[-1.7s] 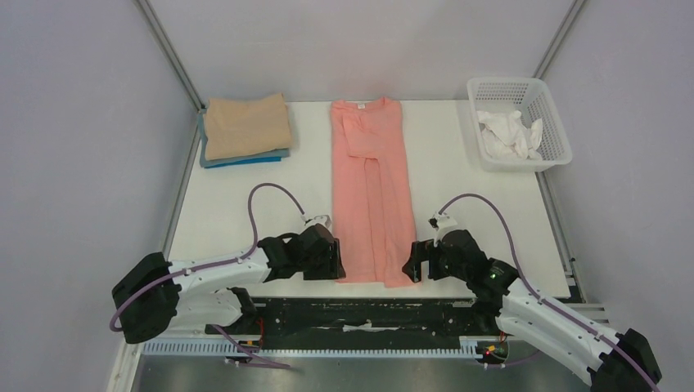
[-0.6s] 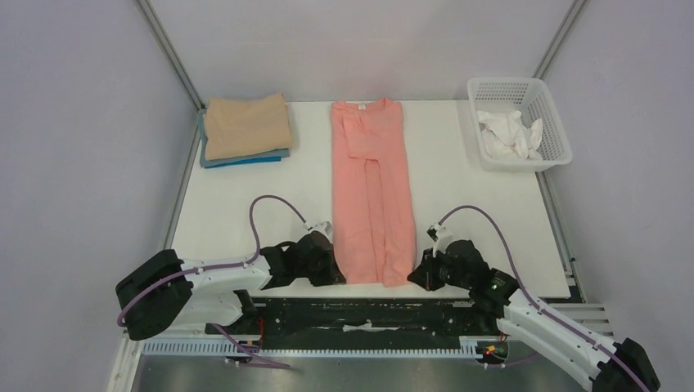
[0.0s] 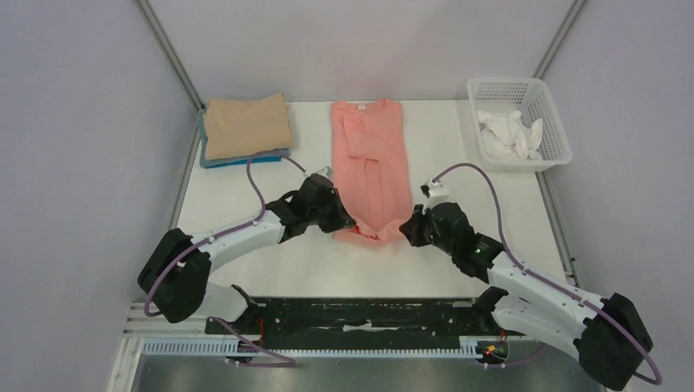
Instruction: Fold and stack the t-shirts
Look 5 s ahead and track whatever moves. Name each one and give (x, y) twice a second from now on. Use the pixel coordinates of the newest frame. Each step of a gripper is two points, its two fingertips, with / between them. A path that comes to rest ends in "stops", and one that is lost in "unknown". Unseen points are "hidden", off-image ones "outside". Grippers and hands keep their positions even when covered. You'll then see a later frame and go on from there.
salmon pink t-shirt: (371, 173) (371, 164) (371, 159) (370, 157) (370, 157) (370, 157) (370, 157) (372, 167) (368, 195) (361, 204) (359, 200)
robot's left gripper: (354, 223)/(354, 223) (348, 182)/(348, 182) (344, 164)/(344, 164) (342, 165)/(351, 161) (322, 172)/(342, 163) (326, 208)/(338, 203) (338, 206)/(338, 206) (339, 207)/(339, 207) (331, 259)/(331, 259) (331, 260)/(331, 260) (326, 236)/(326, 236)
robot's right gripper: (402, 227)/(402, 227) (404, 179)/(404, 179) (399, 164)/(400, 164) (395, 159)/(405, 159) (394, 165)/(420, 164) (398, 205)/(421, 205) (401, 207)/(410, 208) (403, 211)/(403, 211) (407, 261)/(408, 261) (405, 259)/(405, 259) (404, 222)/(405, 222)

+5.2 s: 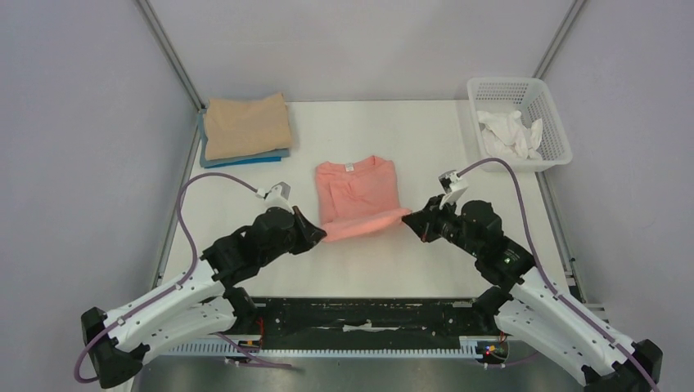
salmon pink t-shirt: (359, 198) (358, 196) (357, 193) (357, 191) (357, 191) (357, 191) (359, 188) (361, 186) (360, 185) (366, 184) (350, 164)
robot's left gripper: (324, 232)/(324, 232) (318, 198)/(318, 198) (316, 176)/(316, 176) (317, 168)/(317, 168) (304, 168)/(320, 158) (325, 165)/(341, 156) (328, 167)/(342, 158) (315, 175)/(334, 166) (316, 190)/(336, 181) (344, 183)/(344, 183) (323, 154)/(323, 154)
robot's right gripper: (404, 217)/(404, 217) (404, 188)/(404, 187) (399, 168)/(399, 168) (392, 165)/(393, 165) (380, 160)/(402, 155) (356, 173)/(374, 165) (362, 166)/(382, 163) (385, 170)/(410, 166) (397, 204)/(425, 201) (405, 206)/(433, 206) (406, 205)/(434, 204)

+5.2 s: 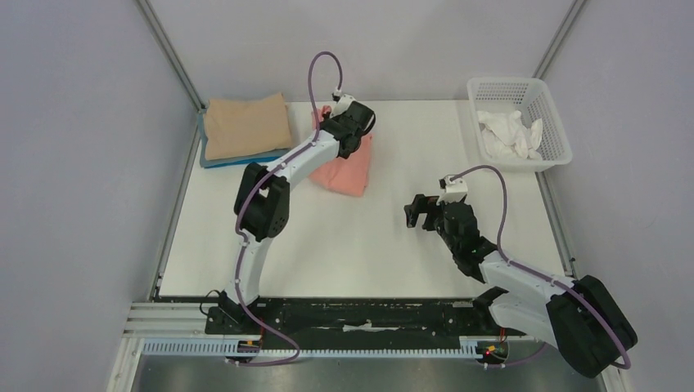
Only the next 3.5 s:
salmon pink t-shirt: (342, 154) (294, 118) (286, 96) (275, 101) (264, 110) (252, 120) stops
robot's left gripper: (317, 140)/(317, 140) (286, 104)/(286, 104) (279, 79)/(279, 79) (248, 78)/(248, 78) (233, 102)/(233, 102) (215, 105)/(236, 101) (254, 114)/(275, 105) (283, 206)/(306, 201)
robot's right gripper: (406, 206)/(435, 204) (406, 200)/(435, 197) (406, 199)/(434, 197) (403, 199)/(431, 197) (400, 196)/(428, 195) (401, 193)/(429, 192) (414, 198)/(444, 198) (424, 209)/(455, 209)

